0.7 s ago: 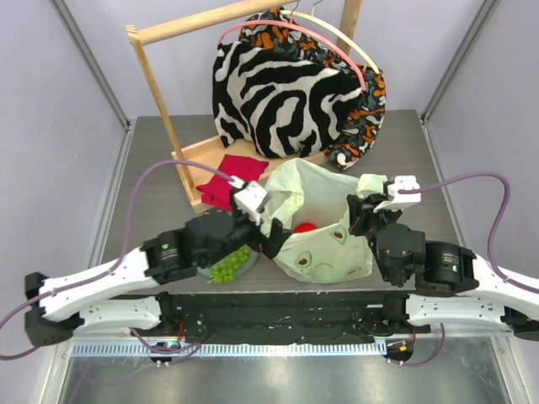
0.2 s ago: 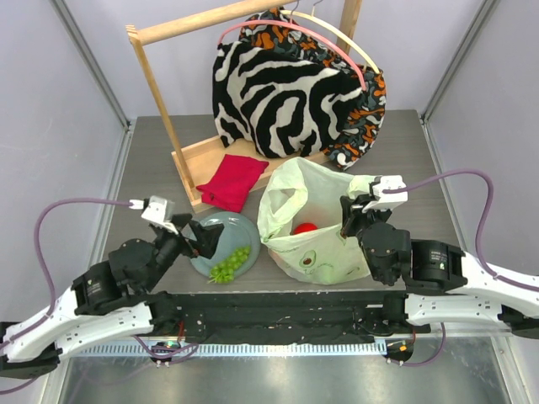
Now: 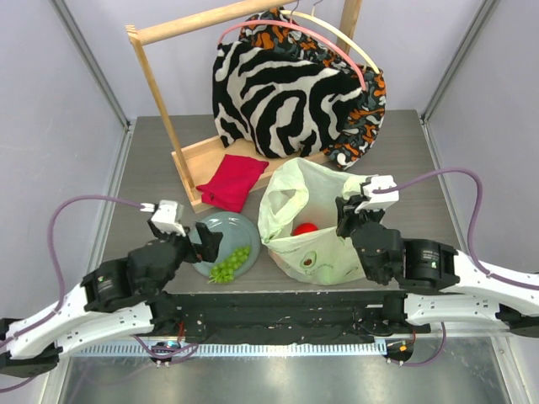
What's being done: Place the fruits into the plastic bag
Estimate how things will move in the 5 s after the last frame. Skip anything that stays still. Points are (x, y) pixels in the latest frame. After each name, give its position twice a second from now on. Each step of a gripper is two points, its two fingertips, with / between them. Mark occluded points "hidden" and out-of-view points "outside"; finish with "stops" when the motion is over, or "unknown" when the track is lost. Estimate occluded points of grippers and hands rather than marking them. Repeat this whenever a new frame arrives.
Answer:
green grape bunch: (230, 264) (230, 264) (230, 264) (230, 264) (229, 254) (240, 211) (277, 185) (322, 198) (321, 218) (331, 234) hidden
robot's left gripper: (191, 227)/(223, 232) (206, 246)/(237, 253) (216, 254)/(245, 263) (228, 256)/(239, 260) (228, 248)/(235, 250) (218, 206)/(225, 207) (281, 172)/(287, 175) (324, 184)/(329, 187) (305, 204)/(310, 207) (324, 231)/(334, 239) (306, 219)/(330, 239)

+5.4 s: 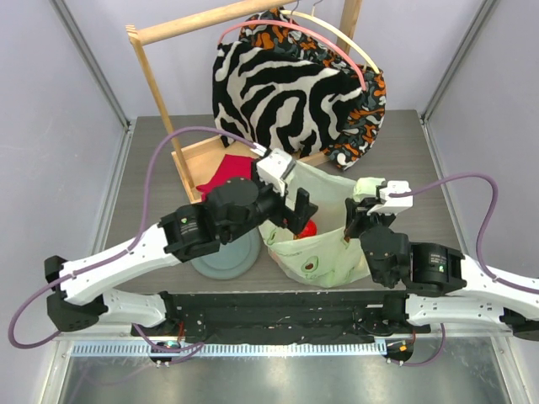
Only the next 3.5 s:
light green plastic bag: (319, 225) (319, 225) (320, 225) (316, 208) (323, 203) (331, 200) (334, 201) (336, 202)
robot's left gripper: (289, 186)/(318, 207) (274, 182)/(304, 198) (292, 197)/(295, 199) (287, 141)/(287, 141) (282, 131)/(282, 131) (279, 141)/(301, 146) (237, 144)/(267, 147) (180, 175)/(212, 176)
robot's right gripper: (349, 199)/(350, 199) (349, 199)/(350, 199) (347, 199)/(348, 199) (359, 150)/(361, 150) (395, 154)/(396, 154) (386, 171)/(393, 172) (386, 173)/(425, 175) (396, 189)/(434, 192)

